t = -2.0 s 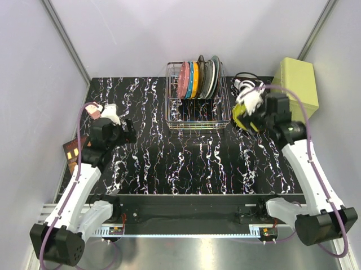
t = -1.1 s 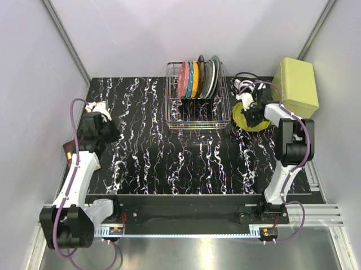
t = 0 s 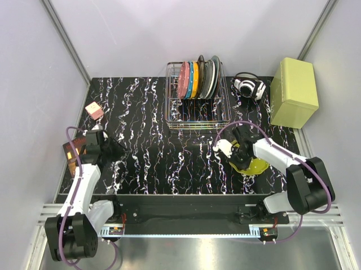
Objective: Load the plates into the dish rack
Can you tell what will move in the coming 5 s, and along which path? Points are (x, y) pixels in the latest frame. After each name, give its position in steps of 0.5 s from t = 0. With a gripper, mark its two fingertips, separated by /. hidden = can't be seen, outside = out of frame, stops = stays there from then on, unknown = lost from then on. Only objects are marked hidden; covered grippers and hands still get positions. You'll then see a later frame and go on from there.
yellow-green dotted plate: (249, 158) (249, 158) (214, 160) (190, 159) (190, 159) (190, 159) (192, 153) (192, 154) (193, 153) (193, 134) (179, 112)
robot's left gripper: (124, 152)/(127, 149) (118, 155)/(127, 145) (119, 158)/(129, 146) (126, 160)/(136, 149) (152, 158)/(163, 153) (170, 157)/(175, 155) (175, 157)/(175, 157) (175, 159)/(175, 158) (171, 158)/(177, 157) (164, 143)/(174, 142) (123, 131)/(138, 128)
robot's right gripper: (239, 169)/(239, 169) (233, 155)/(233, 155) (197, 167)/(197, 167) (172, 153)/(175, 148) (209, 151)/(221, 154) (204, 155)/(213, 162) (202, 156)/(206, 161) (203, 156)/(205, 158) (203, 154)/(205, 156) (205, 142)/(207, 143) (192, 107)/(195, 106)

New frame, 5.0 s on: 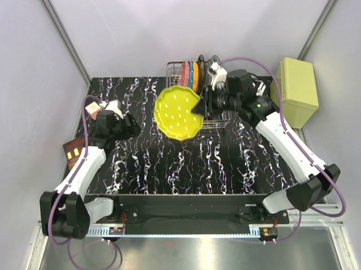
yellow-green dotted plate: (179, 113) (179, 86) (172, 60) hidden (173, 65) (172, 70) (174, 71) (175, 71) (174, 73) (172, 76) (171, 78)
robot's left gripper: (125, 132)/(140, 128) (116, 136)/(132, 132) (118, 140)/(133, 135) (119, 141)/(135, 136) (120, 142)/(135, 137) (120, 143)/(135, 137) (120, 143)/(135, 138) stops
robot's right gripper: (193, 111)/(196, 110) (189, 86)/(193, 86) (183, 59)/(187, 59) (174, 69)/(179, 68) (178, 63)/(182, 63) (178, 70)/(181, 69) (181, 70)/(185, 70) (180, 71)/(184, 71) (179, 72)/(183, 72) (175, 78)/(179, 77) (174, 79)/(177, 79)

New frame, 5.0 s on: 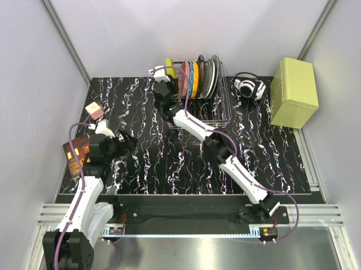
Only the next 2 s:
robot's left gripper: (121, 145)/(136, 139) (122, 145)/(137, 139) (113, 140)/(130, 135) (99, 122)/(120, 121) (98, 108)/(120, 109)
robot's right gripper: (174, 79)/(177, 79) (173, 78)/(178, 77) (172, 83)/(186, 78) (233, 60)/(254, 63) (251, 99)/(271, 100)

